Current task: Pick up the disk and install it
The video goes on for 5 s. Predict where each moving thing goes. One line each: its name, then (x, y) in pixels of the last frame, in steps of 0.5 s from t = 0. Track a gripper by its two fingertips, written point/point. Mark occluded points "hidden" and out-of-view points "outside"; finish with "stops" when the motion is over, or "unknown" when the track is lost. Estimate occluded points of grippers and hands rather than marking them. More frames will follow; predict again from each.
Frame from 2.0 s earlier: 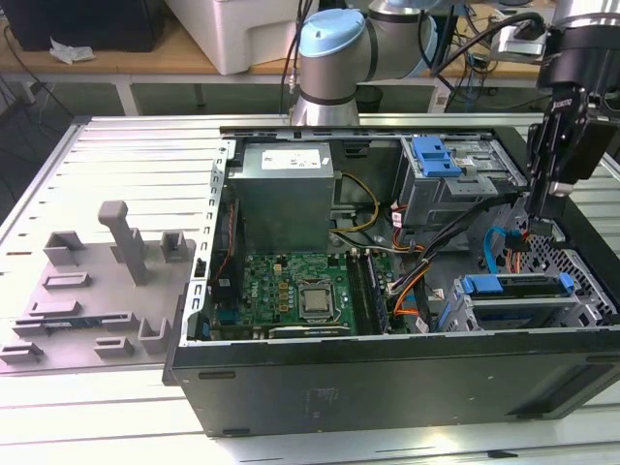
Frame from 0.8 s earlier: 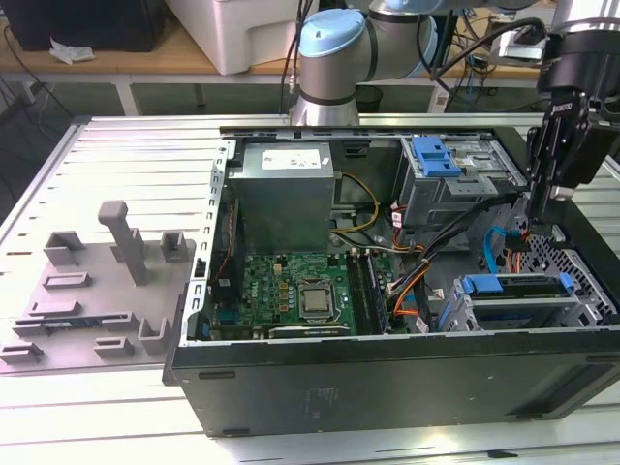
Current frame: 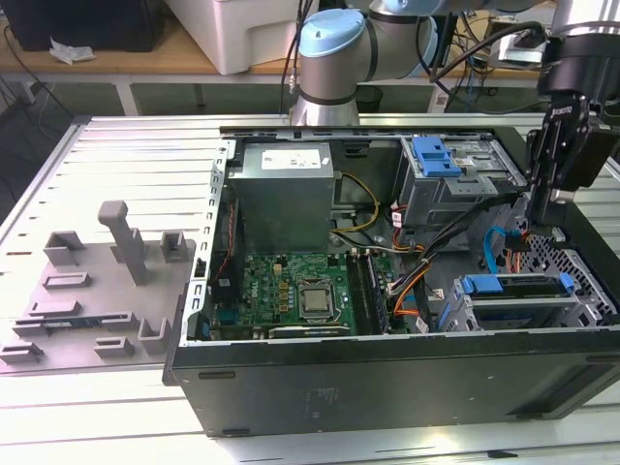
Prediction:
gripper: (538, 219)/(550, 224) (537, 220)/(549, 225) (538, 224)/(550, 229) (539, 225)/(551, 231) (537, 226)/(549, 231) (535, 224)/(546, 229) (535, 226)/(543, 229) (535, 226)/(542, 230) (534, 224)/(536, 226) (520, 223)/(522, 224) (525, 229)/(528, 230)

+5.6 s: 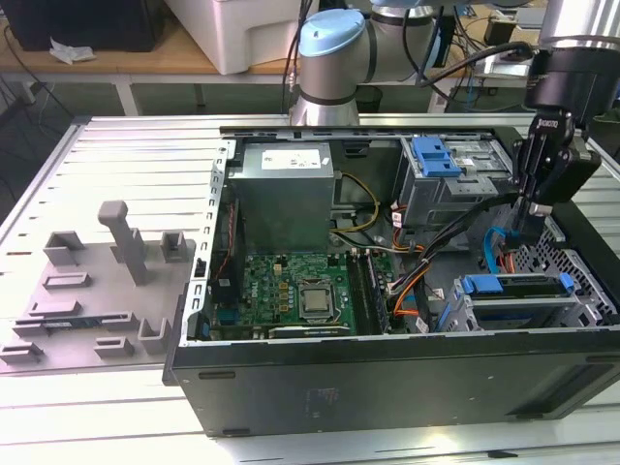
gripper: (526, 233)/(529, 235) (527, 237)/(530, 239) (527, 238)/(530, 240) (525, 235)/(528, 237) (523, 228)/(525, 231) (524, 221)/(526, 224) (522, 223)/(524, 226) (522, 229)/(524, 232) (525, 237)/(527, 240) (526, 241)/(529, 244) (529, 246)/(531, 250)

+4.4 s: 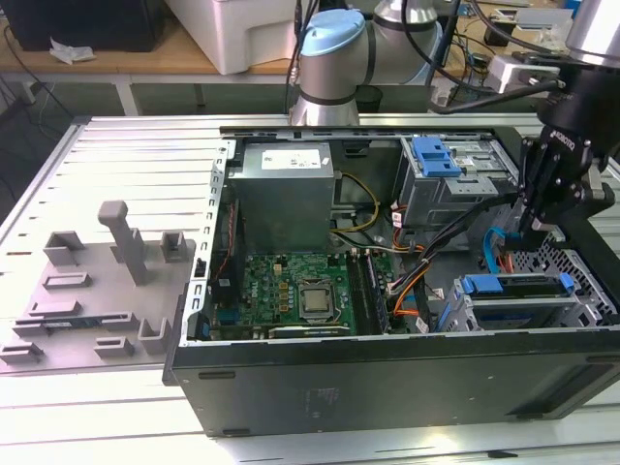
gripper: (526, 240)/(529, 244) (528, 245)/(531, 248) (530, 249)/(533, 253) (530, 248)/(532, 252) (526, 243)/(528, 248) (525, 243)/(527, 247) (526, 243)/(528, 248) (527, 245)/(529, 250) (527, 245)/(530, 250) (531, 246)/(534, 251) (535, 248)/(538, 253)

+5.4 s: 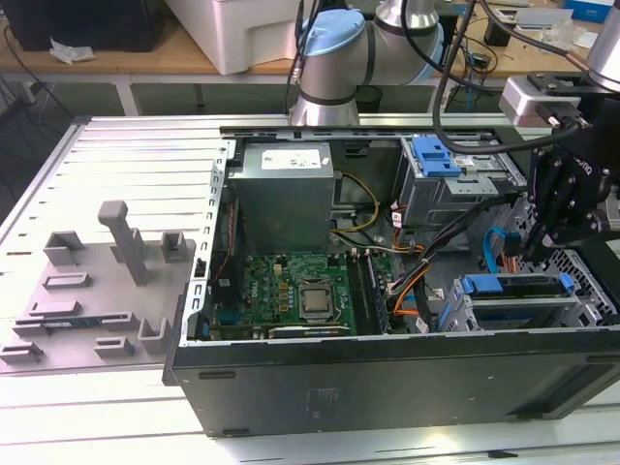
gripper: (535, 249)/(537, 254) (536, 250)/(539, 254) (538, 252)/(540, 257) (539, 256)/(541, 261) (539, 257)/(542, 262) (540, 258)/(542, 262) (540, 258)/(543, 263) (541, 260)/(544, 265) stops

